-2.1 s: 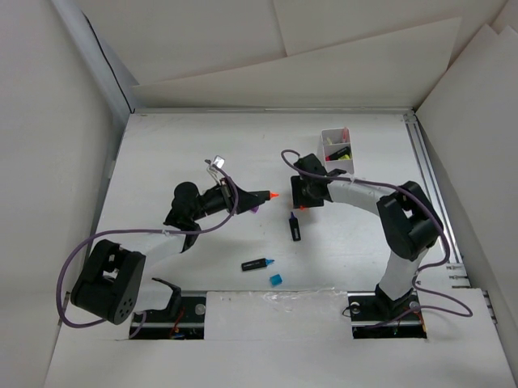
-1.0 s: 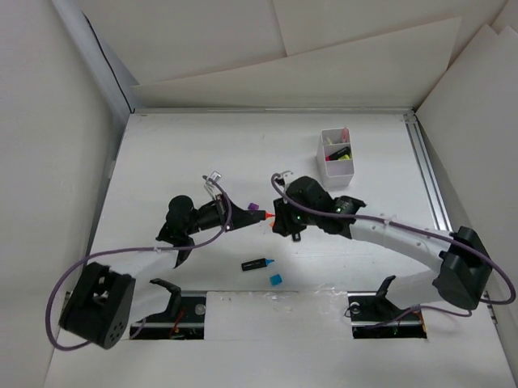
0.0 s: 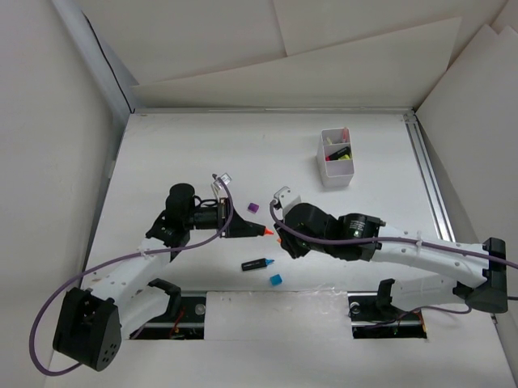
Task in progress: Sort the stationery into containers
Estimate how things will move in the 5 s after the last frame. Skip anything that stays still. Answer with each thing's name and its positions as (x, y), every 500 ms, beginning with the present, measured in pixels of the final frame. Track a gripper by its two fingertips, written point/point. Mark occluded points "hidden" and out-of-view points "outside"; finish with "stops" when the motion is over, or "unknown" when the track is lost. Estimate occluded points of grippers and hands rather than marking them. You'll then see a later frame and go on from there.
black highlighter with orange tip: (253, 229) (254, 231) (253, 232) (251, 234) (250, 234) (248, 235) (247, 235) (248, 234) (246, 233) stops
orange cap: (283, 241) (281, 242) (277, 243) (273, 245) (271, 245) hidden hidden hidden hidden hidden hidden
left gripper: (259, 234)/(256, 230) (259, 238)/(256, 232) (258, 239)/(255, 233) (257, 241)/(254, 235) (255, 242)/(252, 236) (252, 243)/(250, 237) (251, 243)/(249, 236) (252, 242)/(249, 235) stops
right gripper: (284, 247)/(285, 236) (282, 248)/(283, 237) (277, 250)/(279, 239) (273, 251)/(275, 240) (269, 250)/(271, 240) (260, 248)/(264, 239) (257, 247)/(261, 238) (260, 247)/(264, 238) (254, 246)/(258, 237) (246, 244)/(252, 234) (239, 242)/(246, 232)

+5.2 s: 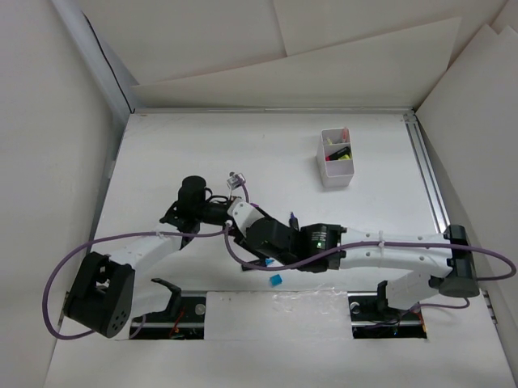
black highlighter with orange tip: (243, 232) (257, 231) (261, 216) (259, 205) (257, 195) (256, 191) (256, 191) (255, 190) (275, 176) (313, 160) (341, 155)
orange cap: hidden (278, 237) (277, 219) (275, 205) (273, 194) (273, 190) (273, 190) (272, 189) (290, 177) (311, 165) hidden
left gripper: (248, 239)/(245, 234) (260, 235)/(257, 230) (266, 220)/(263, 216) (265, 209)/(262, 205) (263, 200)/(259, 196) (262, 196)/(259, 192) (263, 197)/(259, 192) (263, 198)/(258, 193) (262, 196)/(256, 193) (257, 194)/(252, 194) (252, 200)/(247, 200)
right gripper: (236, 241)/(244, 231) (264, 251)/(263, 223) (278, 230)/(269, 205) (285, 211)/(273, 194) (280, 199)/(274, 190) (267, 198)/(271, 193) (265, 198)/(269, 194) (265, 194)/(270, 190) (284, 180)/(288, 176) (316, 165)/(319, 161) (335, 160)/(338, 154)

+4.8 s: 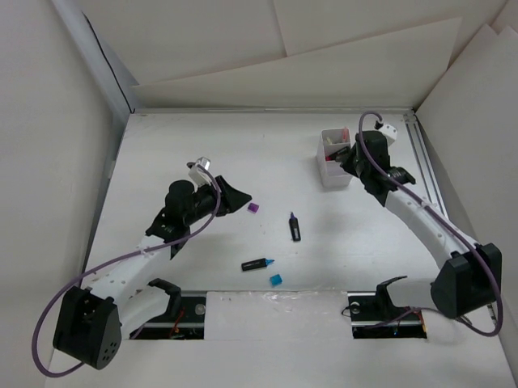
black highlighter with orange tip: (342, 154) (340, 156) (344, 153) (342, 161) (340, 168) hidden (339, 173) stops
black highlighter with blue tip: (257, 264) (257, 264) (257, 264) (257, 264) (257, 264) (257, 264) (257, 264) (257, 264) (255, 260) (252, 251) (253, 247)
left gripper: (252, 197)/(247, 198) (253, 204)/(248, 205) (252, 208)/(247, 208) (252, 208)/(247, 208) (252, 209)/(248, 208) (249, 213)/(244, 212) (240, 215)/(236, 214) (224, 198)/(219, 201) (213, 189)/(209, 193) (214, 189)/(210, 194) (221, 196)/(216, 200)
right gripper: (335, 161)/(338, 155) (336, 158)/(339, 153) (344, 159)/(346, 154) (340, 162)/(340, 154) (336, 165)/(333, 155) (305, 208)/(297, 197) (269, 260)/(262, 251) (265, 275)/(255, 258) (262, 269)/(256, 255) (262, 260)/(256, 248) (260, 255)/(257, 244)

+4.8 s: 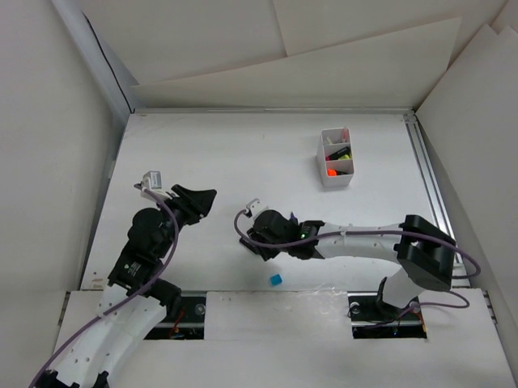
black highlighter with blue tip: (253, 247) (253, 246) (255, 244) (256, 237) (254, 238) (254, 238) (252, 226) (240, 206) (233, 196) stops
left gripper: (217, 191)/(212, 196) (228, 206)/(223, 208) (235, 219)/(230, 218) (246, 228)/(242, 226) (252, 233)/(248, 232) (253, 234)/(250, 234) (254, 222)/(250, 224) (242, 201)/(238, 205) (233, 189)/(229, 194) stops
right gripper: (261, 255)/(257, 244) (259, 255)/(257, 243) (260, 254)/(259, 242) (261, 248)/(263, 238) (259, 248)/(263, 239) (258, 250)/(262, 239) (271, 257)/(263, 245) (282, 273)/(271, 262) (284, 287)/(276, 274) (277, 285)/(278, 274) (272, 280)/(281, 275)

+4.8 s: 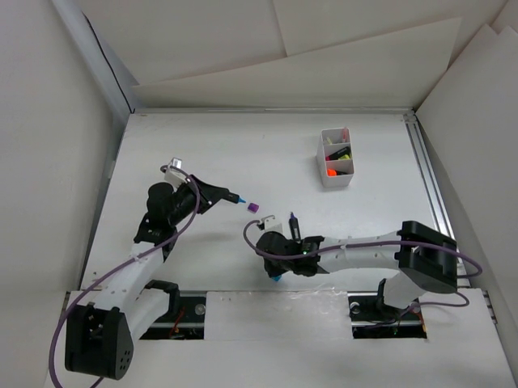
black highlighter with blue tip: (229, 196) (232, 199) (235, 202) (236, 203) (236, 205) (236, 209) (234, 217) stops
blue cap: (276, 276) hidden hidden hidden hidden (264, 249) hidden hidden hidden hidden hidden
left gripper: (229, 190)/(226, 195) (232, 192)/(229, 197) (235, 194)/(232, 199) (236, 196)/(232, 201) (236, 198)/(232, 203) (236, 202)/(232, 207) (236, 210)/(232, 215) stops
right gripper: (271, 277)/(281, 273) (273, 284)/(280, 278) (274, 290)/(279, 282) (271, 280)/(275, 270) (266, 264)/(270, 254) (261, 251)/(264, 241) (254, 242)/(258, 232) (248, 238)/(253, 229) (245, 237)/(250, 228) stops

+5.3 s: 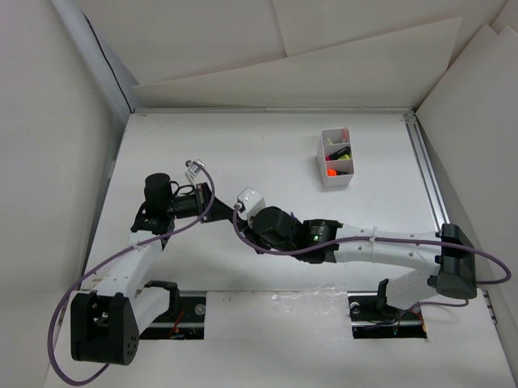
left gripper: (238, 213)/(234, 217) (238, 213)/(234, 217) (238, 213)/(234, 217) (239, 213)/(235, 217) (239, 213)/(235, 217) (240, 211)/(235, 216) (237, 207)/(234, 211) (235, 203)/(232, 209) stops

